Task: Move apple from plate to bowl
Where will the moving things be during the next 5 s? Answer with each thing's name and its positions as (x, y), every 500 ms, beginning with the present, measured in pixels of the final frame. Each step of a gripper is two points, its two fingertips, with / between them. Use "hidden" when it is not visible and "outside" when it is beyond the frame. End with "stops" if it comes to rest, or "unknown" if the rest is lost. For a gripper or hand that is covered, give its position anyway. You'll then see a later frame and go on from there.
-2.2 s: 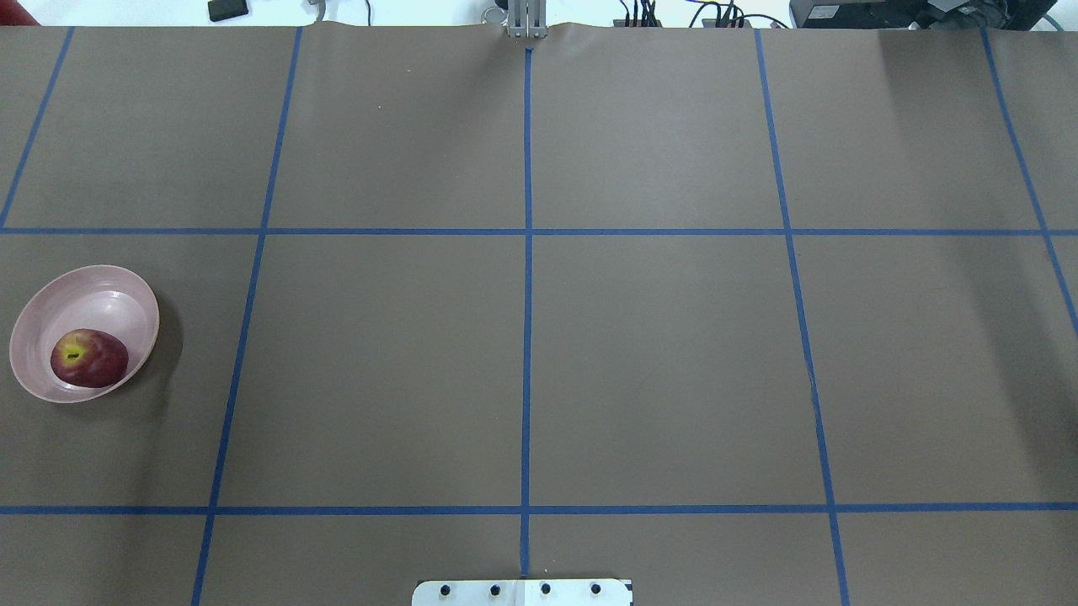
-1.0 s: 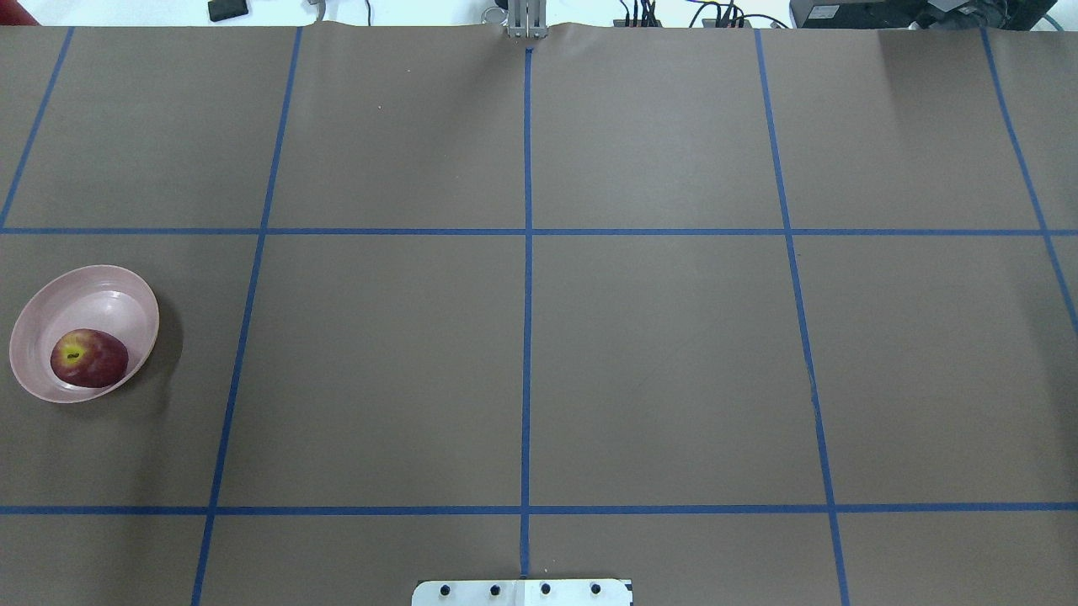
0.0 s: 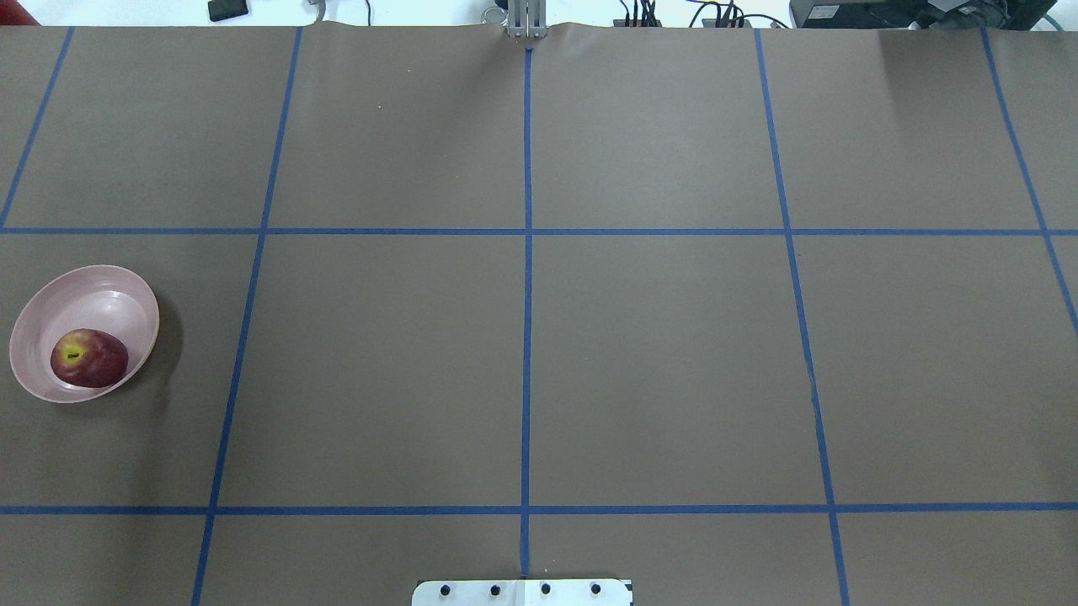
small pink bowl: hidden hidden hidden hidden (980, 145) (823, 165) (618, 221) (535, 253) (525, 263) stops
robot's right gripper: outside outside outside outside (1044, 153)/(1046, 153) (774, 195)/(777, 195) (607, 251)/(610, 251) (573, 269)/(575, 270) (563, 279)/(566, 280) (553, 255)/(588, 266) (600, 186)/(660, 200)

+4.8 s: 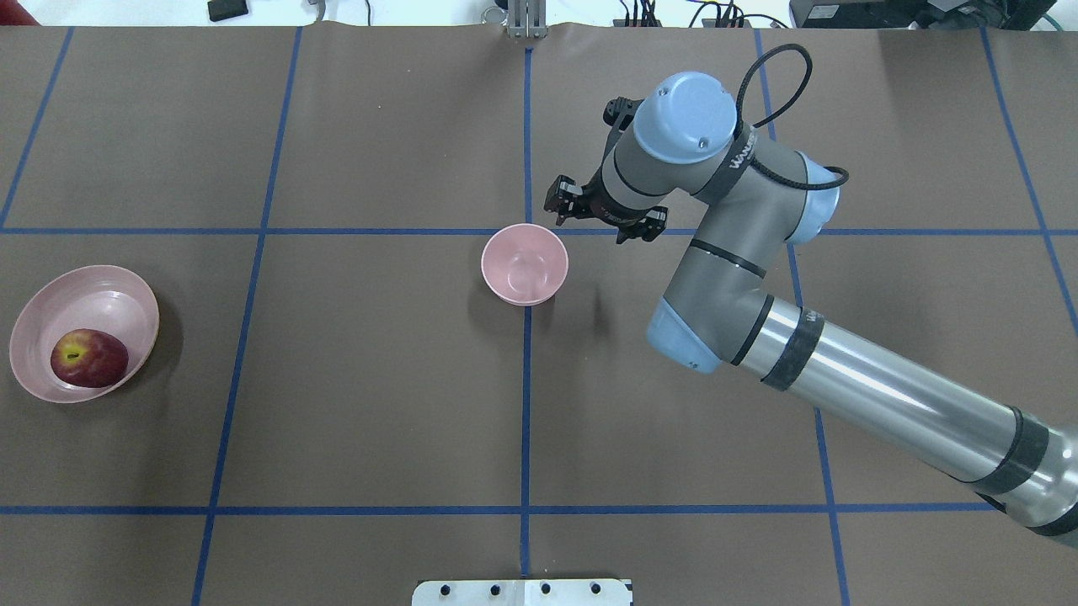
red apple: (89, 359) (89, 359) (89, 359) (89, 359) (89, 359) (89, 359) (89, 359) (89, 359) (90, 358) (101, 351) (150, 326)
robot's left gripper: outside outside outside outside outside/(40, 291) (32, 315)/(90, 325) (57, 331)/(114, 345) (69, 346)/(125, 362) (70, 350)/(124, 365) (81, 347)/(128, 361) (122, 318)/(169, 332)
robot's right gripper: (569, 217)/(621, 232) (672, 153)/(733, 160) (875, 124)/(934, 117) outside outside outside stops

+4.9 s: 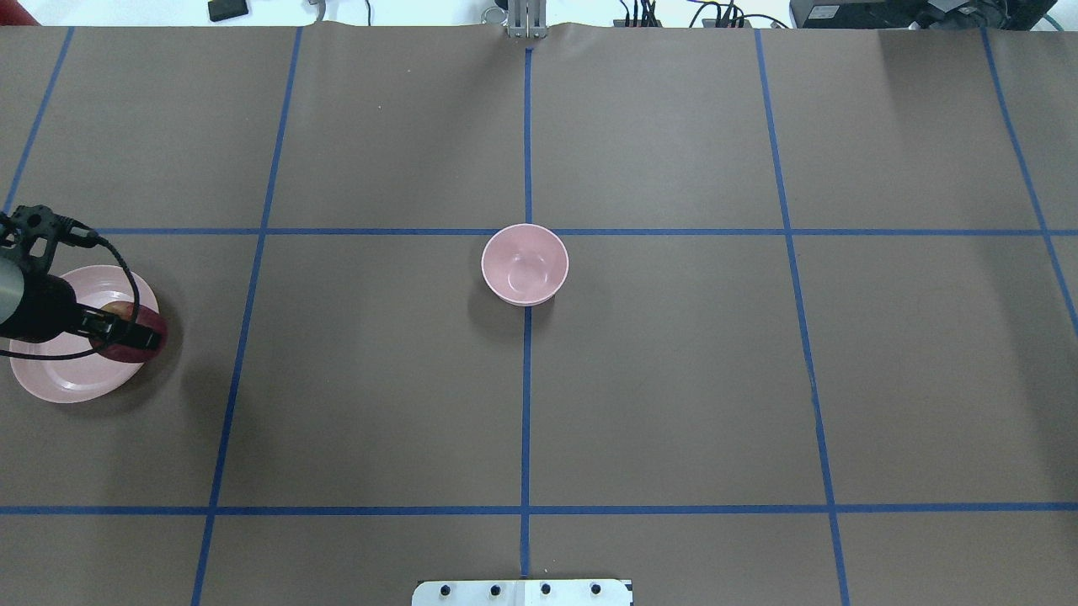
red apple: (128, 332) (261, 298) (395, 264) (497, 270) (525, 275) stops
robot's left gripper: (110, 326)/(158, 340) (214, 271)/(267, 281) (370, 256)/(428, 257) (487, 265)/(545, 263) (509, 272)/(563, 270) (505, 273)/(559, 271) (501, 271)/(559, 269) (500, 265)/(562, 263) (463, 250)/(527, 247) (303, 218)/(369, 232) (89, 184)/(154, 210)

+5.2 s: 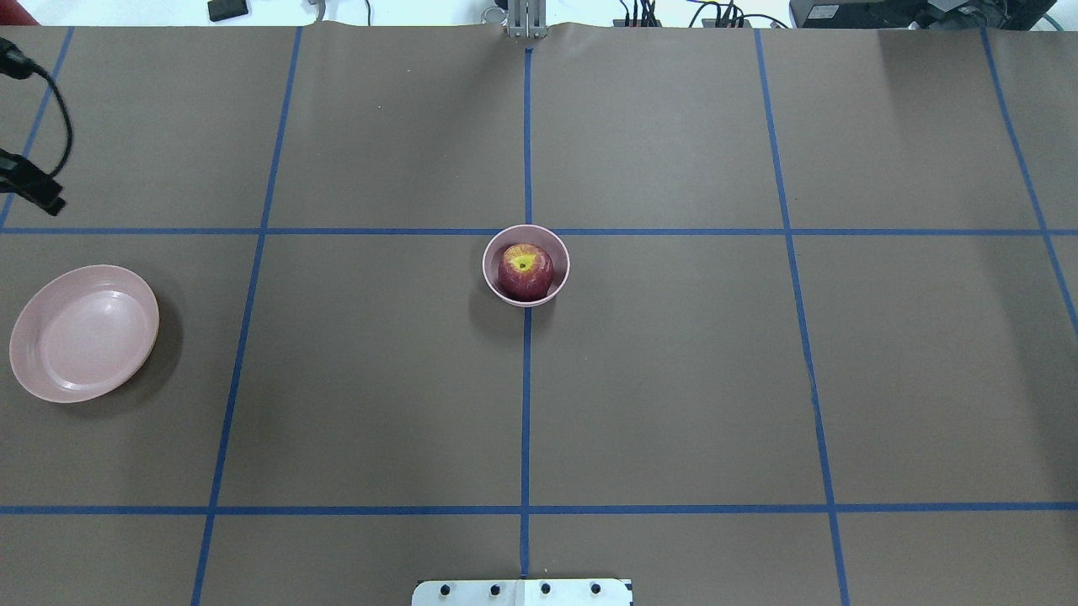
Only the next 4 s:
robot's left gripper: (1, 178)/(65, 207) outside outside outside outside stops

